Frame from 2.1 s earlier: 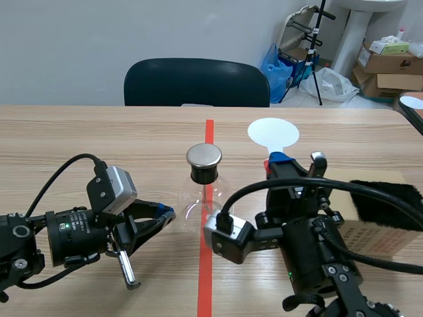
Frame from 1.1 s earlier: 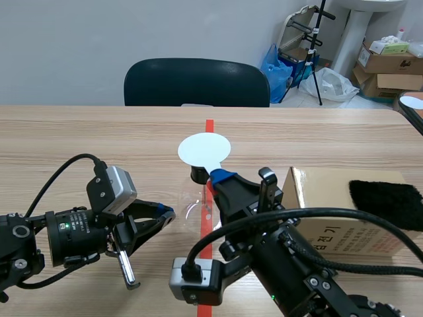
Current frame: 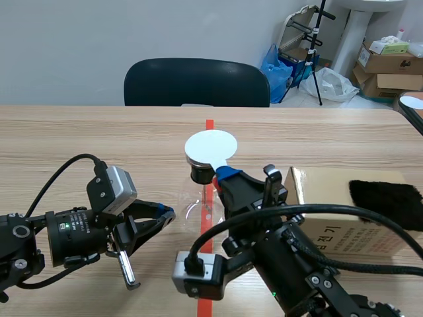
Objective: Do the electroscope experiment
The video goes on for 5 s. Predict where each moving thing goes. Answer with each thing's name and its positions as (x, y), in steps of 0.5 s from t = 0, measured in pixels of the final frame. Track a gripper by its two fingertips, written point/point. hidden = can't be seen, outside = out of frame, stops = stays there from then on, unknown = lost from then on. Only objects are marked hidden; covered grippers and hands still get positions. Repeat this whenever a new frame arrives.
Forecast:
white paddle with red-taped handle: (214, 157) (275, 143) (299, 142) (270, 145) (232, 151) (220, 155) (212, 157) (225, 153) (278, 142) (313, 141) (321, 141)
robot's right gripper: (223, 179)/(223, 178) (276, 164)/(276, 163) (306, 162)/(306, 161) (268, 165)/(268, 164) (228, 177)/(228, 176) (220, 180)/(220, 179) (220, 180)/(220, 179) (228, 176)/(228, 176) (278, 163)/(279, 162) (314, 161)/(315, 160) (315, 161)/(315, 160)

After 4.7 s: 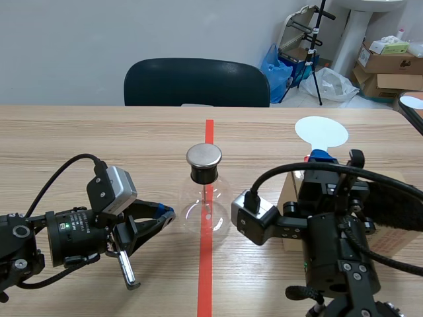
white paddle with red-taped handle: (321, 141) (321, 141) (321, 141) (321, 141) (321, 141) (321, 141) (321, 141) (321, 141) (314, 140) (325, 153) (342, 168)
robot's left gripper: (173, 213)/(173, 213) (173, 213)/(173, 213) (173, 213)/(173, 213) (173, 213)/(173, 213) (173, 213)/(173, 213) (173, 213)/(173, 213) (173, 213)/(173, 213) (173, 213)/(173, 213) (173, 213)/(173, 213) (166, 213)/(166, 213) (98, 265)/(98, 265)
robot's right gripper: (315, 161)/(315, 160) (315, 161)/(315, 160) (315, 161)/(315, 160) (315, 161)/(315, 160) (315, 161)/(315, 160) (315, 161)/(315, 160) (315, 161)/(315, 160) (315, 161)/(315, 160) (313, 160)/(313, 159) (325, 176)/(325, 175) (343, 193)/(343, 192)

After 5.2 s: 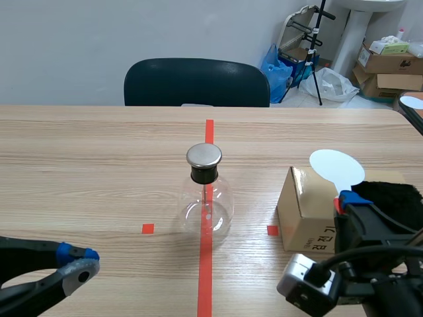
white paddle with red-taped handle: (340, 179) (336, 192) (332, 206) (332, 211) stops
robot's left gripper: (95, 262)/(95, 262) (90, 210)/(101, 311) stops
robot's right gripper: (343, 202)/(343, 201) (341, 233)/(342, 232) (333, 238)/(333, 237) (337, 234)/(337, 233) (327, 250)/(349, 215) (325, 254)/(356, 208) stops

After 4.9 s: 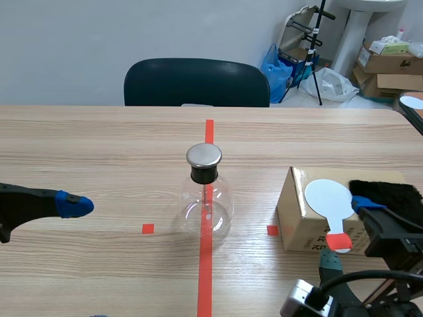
robot's left gripper: (90, 212)/(102, 313) (90, 212)/(102, 313) (90, 212)/(102, 313) (90, 212)/(102, 313) (90, 211)/(102, 311) (81, 193)/(105, 279) (53, 157)/(98, 202) (49, 126)/(111, 174) (47, 132)/(109, 179) stops
robot's right gripper: (325, 253)/(357, 208) (325, 253)/(357, 208) (325, 253)/(357, 208) (325, 254)/(355, 208) outside/(400, 288) (385, 278)/outside (346, 169)/outside (312, 167)/(386, 114) (312, 170)/(386, 117) stops

